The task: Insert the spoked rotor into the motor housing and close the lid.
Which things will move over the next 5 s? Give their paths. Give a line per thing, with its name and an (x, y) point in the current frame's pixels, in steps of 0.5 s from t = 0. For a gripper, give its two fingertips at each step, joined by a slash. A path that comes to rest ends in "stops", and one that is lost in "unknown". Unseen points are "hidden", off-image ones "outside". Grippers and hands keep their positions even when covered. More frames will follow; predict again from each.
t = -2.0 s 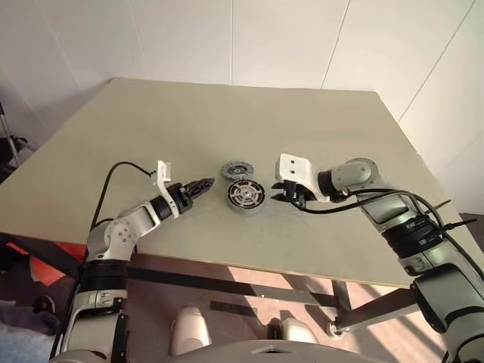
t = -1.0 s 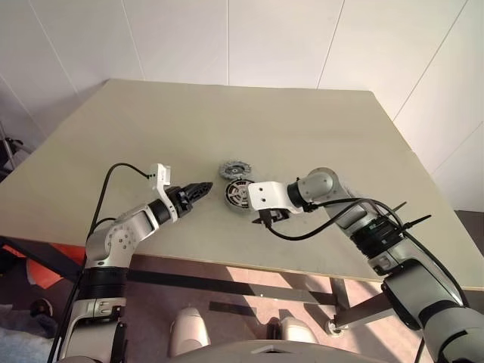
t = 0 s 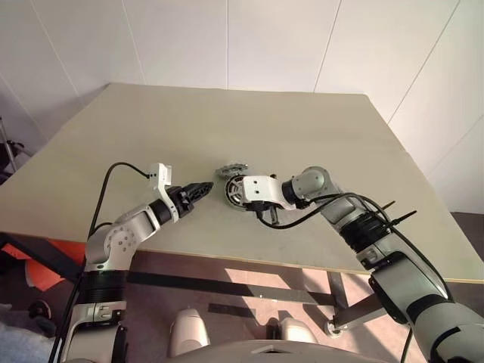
spoked rotor: (243, 191) (255, 175) (238, 175) (231, 184) (228, 193) (226, 193) (225, 192) (223, 192) (223, 191) (229, 185) (233, 187)
round grey motor housing: (243, 194) (254, 181) (235, 178) (231, 188) (228, 196) (226, 196) (225, 195) (223, 195) (223, 194) (229, 188) (233, 190)
round grey motor lid: (232, 170) (259, 162) (252, 169) (247, 171) (250, 175) (247, 173) (243, 171) (241, 171) (243, 172) (252, 186) (264, 201)
right gripper: (240, 206)/(244, 181) (247, 188)/(256, 163) (224, 174)/(237, 160) (216, 184)/(228, 169) (233, 171)/(241, 159) (235, 183)/(240, 170) (237, 196)/(240, 182) (239, 208)/(239, 190) (241, 210)/(238, 183) (240, 206)/(236, 172) (237, 207)/(236, 174)

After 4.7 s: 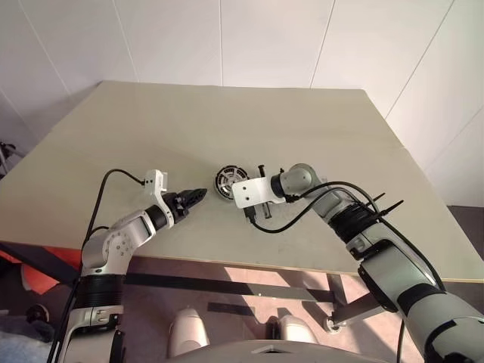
spoked rotor: (232, 181) (233, 191) (231, 191) (236, 191) (236, 191) (235, 191) (239, 192) (235, 191) stops
round grey motor housing: (232, 185) (233, 194) (231, 194) (236, 194) (236, 194) (235, 194) (239, 195) (235, 194) stops
round grey motor lid: (257, 193) (268, 206) (268, 207) (271, 207) (271, 208) (270, 208) (274, 209) (269, 207) (268, 203) (271, 200) (268, 194)
left gripper: (207, 188)/(205, 194) (206, 188)/(204, 194) (206, 188)/(204, 194) (215, 185)/(212, 191) (226, 187)/(223, 192) (225, 187)/(222, 193) (226, 190)/(223, 195) (222, 190)/(219, 195) (219, 189)/(216, 194) (218, 188)/(215, 193) (215, 187)/(212, 192)
right gripper: (239, 204)/(235, 168) (235, 209)/(237, 178) (228, 213)/(232, 188) (267, 177)/(271, 180) (300, 205)/(307, 217) (289, 208)/(296, 220) (289, 220)/(296, 231) (275, 216)/(281, 228) (268, 198)/(273, 208) (264, 174)/(268, 181) (257, 161)/(262, 168)

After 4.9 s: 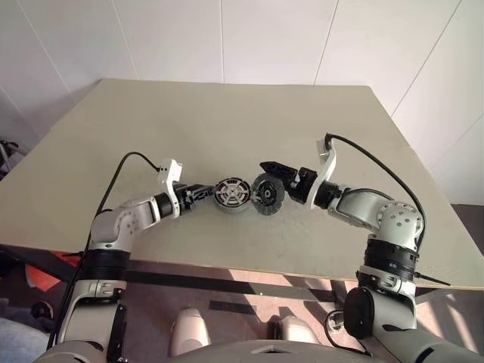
round grey motor lid: (268, 194) (268, 194) (271, 200) (274, 206) (276, 209) (275, 205) (272, 190) (268, 182) (261, 186) (259, 184) (257, 183)
left gripper: (216, 187)/(213, 192) (212, 186)/(209, 191) (219, 186)/(216, 191) (226, 187)/(222, 192) (228, 188)/(224, 193) (221, 188)/(218, 193) stops
right gripper: (259, 163)/(264, 171) (250, 152)/(254, 158) (260, 179)/(265, 185) (271, 207)/(275, 212) (272, 221)/(276, 225) (263, 214)/(267, 217) (256, 188)/(261, 192) (242, 175)/(248, 180) (242, 175)/(253, 178) (245, 177)/(263, 172) (242, 182)/(262, 173)

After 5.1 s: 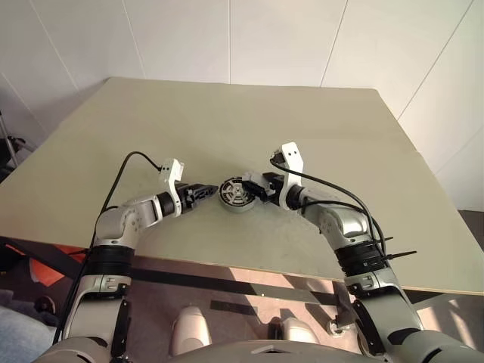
spoked rotor: (237, 192) (238, 192) (239, 193) (240, 192) (237, 194) (236, 202) (236, 206) (236, 208) (237, 212) stops
round grey motor housing: (237, 195) (238, 195) (239, 196) (240, 195) (237, 198) (236, 205) (236, 209) (236, 211) (237, 214) stops
round grey motor lid: (257, 183) (261, 184) (264, 184) (263, 184) (255, 183) (251, 196) (246, 201) (245, 204) (244, 209) stops
right gripper: (241, 183)/(262, 174) (245, 180)/(266, 172) (249, 176)/(268, 171) (251, 181)/(268, 176) (245, 182)/(261, 174) (240, 196)/(255, 183) (235, 203)/(248, 185) (233, 207)/(245, 188) (233, 215)/(243, 194) (234, 217)/(242, 195) (234, 220)/(240, 196)

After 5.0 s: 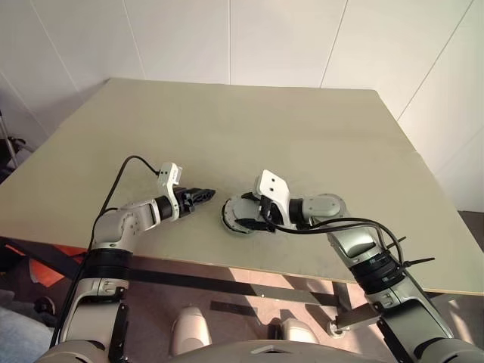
spoked rotor: (240, 214) (239, 217) (239, 218) (239, 219) (239, 222) (239, 223) (240, 223) (238, 223) (239, 224) (233, 218) (230, 207)
round grey motor housing: (240, 216) (239, 219) (239, 220) (239, 222) (239, 225) (239, 226) (240, 226) (238, 225) (239, 226) (233, 220) (230, 210)
round grey motor lid: (244, 213) (240, 216) (241, 216) (241, 218) (244, 219) (244, 220) (243, 220) (242, 220) (243, 221) (237, 215) (234, 204)
left gripper: (216, 191)/(213, 194) (216, 191)/(213, 194) (216, 191)/(213, 194) (216, 191)/(213, 195) (215, 191)/(213, 196) (215, 192)/(213, 196) (215, 193)/(213, 196) (217, 195)/(214, 199) (213, 199)/(209, 203) stops
right gripper: (234, 220)/(240, 196) (229, 224)/(235, 200) (231, 223)/(237, 199) (231, 225)/(237, 201) (232, 229)/(238, 203) (234, 232)/(241, 200) (249, 230)/(256, 202) (265, 250)/(267, 239) (240, 260)/(241, 252) (227, 248)/(228, 240) (223, 232)/(226, 224)

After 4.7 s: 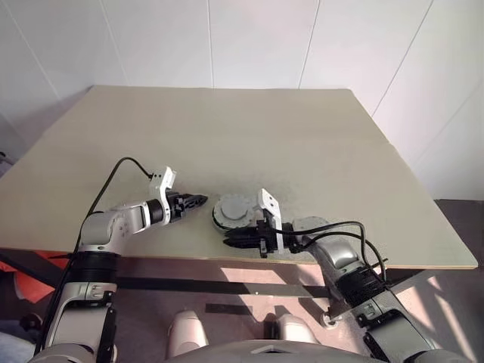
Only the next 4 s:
spoked rotor: (231, 215) (230, 202) (229, 189) (228, 183) stops
round grey motor housing: (231, 217) (230, 205) (229, 192) (228, 187) stops
round grey motor lid: (234, 212) (233, 199) (232, 186) (231, 180) stops
left gripper: (208, 197)/(206, 201) (210, 196)/(208, 201) (213, 196)/(210, 201) (213, 195)/(210, 199) (212, 189)/(209, 194) (211, 184)/(208, 189) (208, 183)/(206, 188) (205, 184)/(203, 189) (200, 185)/(197, 190)
right gripper: (222, 241)/(225, 234) (224, 225)/(226, 218) (225, 210)/(228, 203) (227, 199)/(231, 191) (228, 191)/(237, 177) (230, 182)/(243, 164) (226, 183)/(239, 164) (225, 185)/(237, 167) (224, 187)/(236, 169)

